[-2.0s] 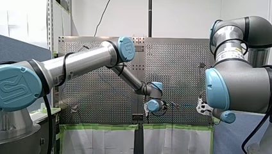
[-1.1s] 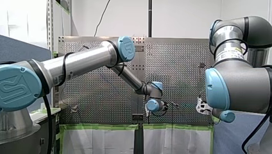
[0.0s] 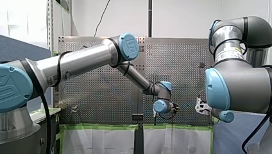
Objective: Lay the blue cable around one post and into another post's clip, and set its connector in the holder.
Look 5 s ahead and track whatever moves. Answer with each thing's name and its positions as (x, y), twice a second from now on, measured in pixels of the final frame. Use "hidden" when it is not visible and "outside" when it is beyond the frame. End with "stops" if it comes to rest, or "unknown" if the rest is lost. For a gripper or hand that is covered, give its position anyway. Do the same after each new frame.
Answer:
robot's left gripper: (176, 109) (176, 109) (174, 111) (173, 111) (170, 103) (165, 95) (159, 90) (151, 86) (147, 82) (143, 78) (139, 72)
robot's right gripper: (200, 104) (200, 104) (200, 104) (200, 104) (201, 104) (206, 105) stops

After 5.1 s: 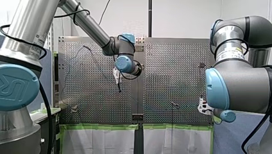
blue cable: (116, 84) (116, 84) (116, 84) (117, 83) (119, 81) (120, 79) (120, 78) stops
robot's left gripper: (138, 71) (133, 65) (128, 59) (123, 67) (117, 74) (112, 81) stops
robot's right gripper: (205, 105) (204, 105) (204, 105) (204, 96) (203, 87) (205, 78) (205, 68) (204, 70) (206, 69) (207, 65) (209, 65)

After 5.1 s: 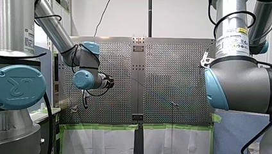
robot's right gripper: (210, 65) (209, 64) (207, 66) (205, 65) (205, 64) (205, 65) (204, 65) stops

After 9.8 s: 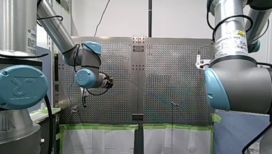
blue cable: (120, 78) (120, 78) (120, 78) (120, 78) (120, 78) (120, 78) (120, 78) (120, 78) (120, 78) (124, 76) (128, 72)

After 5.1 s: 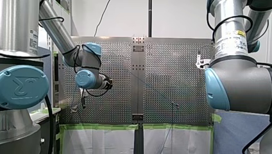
robot's right gripper: (204, 65) (200, 66) (194, 68) (191, 70) (184, 74) (177, 69) (171, 67) stops

